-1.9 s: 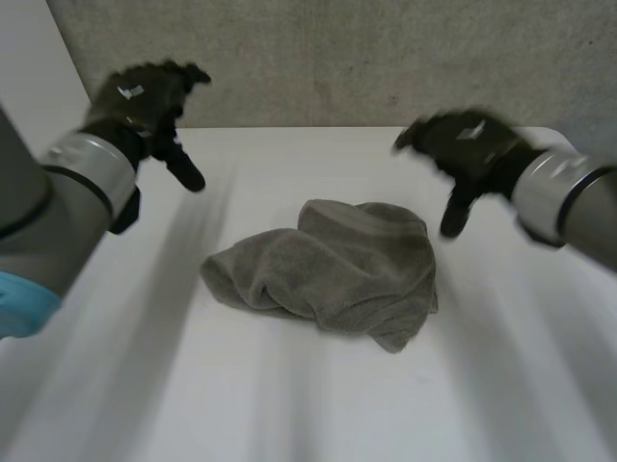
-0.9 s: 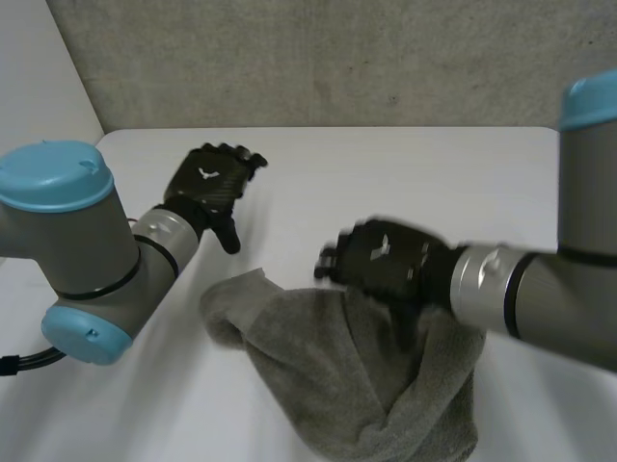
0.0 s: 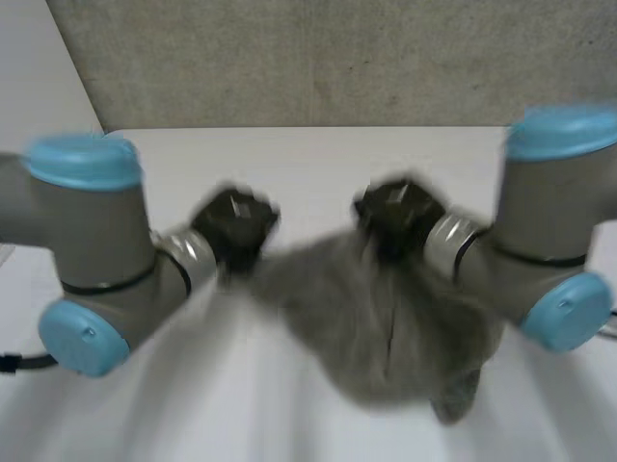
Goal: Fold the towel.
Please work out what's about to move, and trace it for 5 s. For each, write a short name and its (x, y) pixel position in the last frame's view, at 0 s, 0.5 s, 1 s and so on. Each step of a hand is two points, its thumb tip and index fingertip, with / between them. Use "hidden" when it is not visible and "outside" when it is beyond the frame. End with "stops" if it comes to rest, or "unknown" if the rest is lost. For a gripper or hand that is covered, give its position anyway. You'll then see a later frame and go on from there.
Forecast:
grey towel: (378, 316) (445, 108) (403, 238) (378, 316) (378, 316) (378, 305) (383, 307) (382, 317) (386, 328) (386, 328) (354, 213)
left robot hand: (239, 272)/(266, 243) (168, 157)/(185, 127) (228, 234)/(262, 170) (281, 295)/(333, 221) (278, 329)/(338, 271) (266, 352)/(328, 300) (274, 351)/(327, 303) (271, 368)/(332, 314) (275, 357)/(328, 309) (274, 340)/(324, 295) (170, 171)/(207, 127)
right robot hand: (386, 257)/(362, 229) (416, 195)/(382, 164) (441, 302)/(393, 233) (455, 372)/(403, 282) (432, 379)/(383, 292) (424, 343)/(391, 291) (449, 329)/(423, 276) (446, 385)/(400, 312) (436, 405)/(389, 344) (437, 402)/(393, 344) (535, 185)/(508, 149)

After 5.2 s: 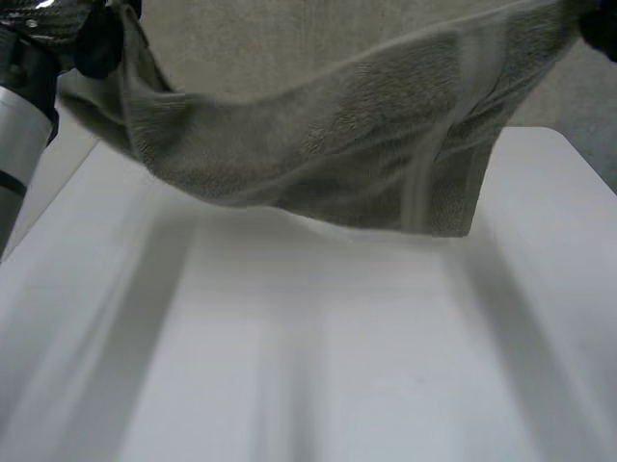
grey towel: (333, 137) (304, 269) (262, 34) (294, 255) stops
left robot hand: (100, 64)/(130, 19) (157, 244)/(175, 223) outside (148, 312)/(161, 288) (154, 257)/(179, 180) (200, 281)/(230, 211) (201, 276)/(224, 210) (192, 271)/(206, 208) (123, 275)/(138, 208) (152, 309)/(180, 234) (142, 311)/(162, 235)
right robot hand: (600, 40)/(584, 19) (472, 236)/(445, 212) outside (493, 299)/(457, 263) (512, 294)/(489, 258) (507, 308)/(482, 270) (504, 312)/(479, 275) stops

